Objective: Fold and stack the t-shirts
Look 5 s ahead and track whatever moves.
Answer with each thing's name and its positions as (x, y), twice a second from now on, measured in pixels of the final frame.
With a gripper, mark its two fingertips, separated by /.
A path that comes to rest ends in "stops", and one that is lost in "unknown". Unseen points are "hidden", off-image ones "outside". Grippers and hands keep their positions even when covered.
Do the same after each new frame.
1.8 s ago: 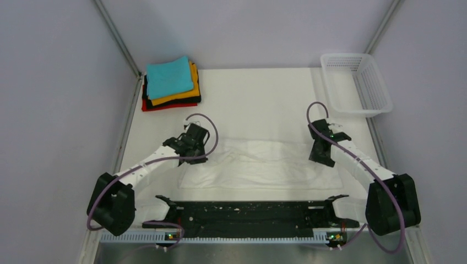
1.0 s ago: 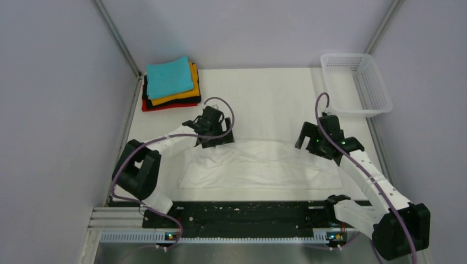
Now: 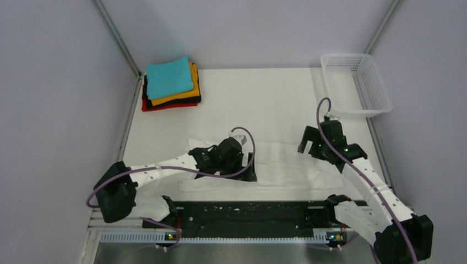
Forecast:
white t-shirt: (260, 165) (259, 162) (260, 153) (260, 141) (255, 138) (248, 130) (245, 127) (244, 127) (244, 127) (245, 127) (246, 131)
robot's left gripper: (237, 177)/(256, 179) (210, 159)/(226, 149) (234, 112)/(248, 102) (270, 86)/(277, 75) (265, 82)/(272, 71) (240, 74)/(247, 63) (239, 74)/(253, 64) (224, 170)/(243, 166) (230, 189)/(247, 187) (236, 188)/(243, 185) (235, 192)/(236, 192)
robot's right gripper: (300, 147)/(321, 154) (289, 151)/(309, 156) (280, 160)/(299, 162) (252, 179)/(267, 176) (244, 178)/(259, 173) (253, 164)/(271, 159) (265, 163)/(284, 162) (268, 177)/(285, 177) (267, 178)/(280, 178) (269, 177)/(276, 177) (279, 184)/(279, 184)

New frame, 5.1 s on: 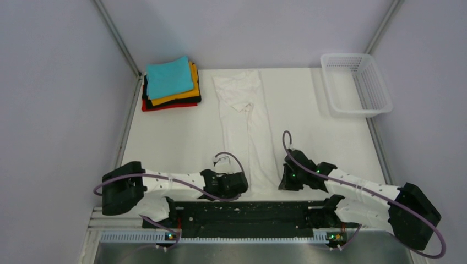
white t-shirt: (246, 132) (247, 135) (245, 121) (244, 116) (244, 115) (244, 114) (244, 114) (244, 114) (244, 114) (245, 122) (249, 140)
robot's left gripper: (235, 196)/(236, 196) (238, 191)/(239, 191) (234, 148)/(235, 148) (228, 130)/(229, 130) (228, 123)/(229, 123) (219, 126)/(236, 119) (213, 141)/(230, 133) (222, 158)/(232, 153) (225, 156)/(232, 152) (230, 154)/(230, 154) (231, 177)/(231, 177)
robot's right gripper: (280, 187)/(280, 187) (278, 185)/(279, 185) (268, 146)/(268, 146) (264, 123)/(264, 123) (263, 117)/(263, 117) (255, 113)/(273, 116) (261, 132)/(279, 135) (264, 145)/(278, 149) (265, 145)/(275, 148) (270, 149)/(270, 149) (278, 170)/(278, 171)

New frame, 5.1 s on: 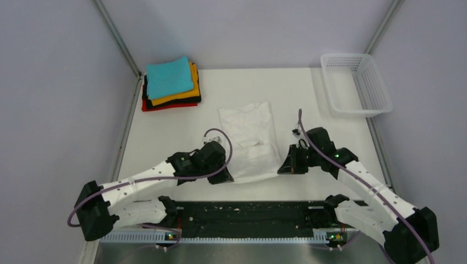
white t-shirt: (250, 144) (251, 138) (252, 133) (252, 130) (249, 129) (249, 129) (250, 128) (250, 128) (253, 129) (255, 129) (258, 127)
robot's left gripper: (232, 179)/(232, 179) (228, 152)/(228, 152) (225, 121)/(225, 121) (223, 114)/(223, 114) (220, 114)/(222, 113) (213, 114)/(228, 104) (234, 137)/(249, 128) (231, 144)/(245, 135) (219, 132)/(236, 124) (226, 139)/(239, 133) (237, 132)/(241, 131)
robot's right gripper: (279, 172)/(279, 172) (277, 142)/(277, 142) (272, 113)/(272, 113) (267, 107)/(267, 107) (262, 107)/(263, 107) (257, 101)/(272, 106) (253, 129)/(264, 135) (255, 133)/(267, 139) (265, 122)/(280, 126) (279, 134)/(297, 138) (285, 135)/(304, 139)

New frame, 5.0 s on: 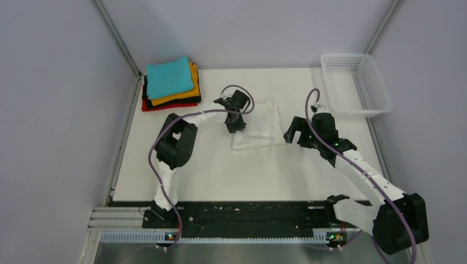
white t-shirt: (258, 127) (245, 120) (219, 104) (195, 78) (190, 67) (182, 68) (178, 70) (174, 71) stops
robot's left gripper: (237, 132)/(241, 131) (227, 115)/(227, 115) (200, 94)/(201, 94) (188, 67)/(188, 67) (176, 51)/(176, 51) (164, 61)/(164, 61) (155, 71)/(156, 71) (149, 78)/(159, 72) (140, 72)/(157, 61) (174, 116)/(192, 107) (172, 147)/(189, 135)
robot's right gripper: (285, 135)/(304, 139) (292, 135)/(312, 139) (295, 135)/(316, 139) (297, 137)/(319, 140) (296, 131)/(318, 135) (294, 130)/(315, 133) (292, 129)/(313, 131) (290, 130)/(310, 132) (291, 126)/(312, 129) (304, 124)/(326, 130) (309, 131)/(330, 139)

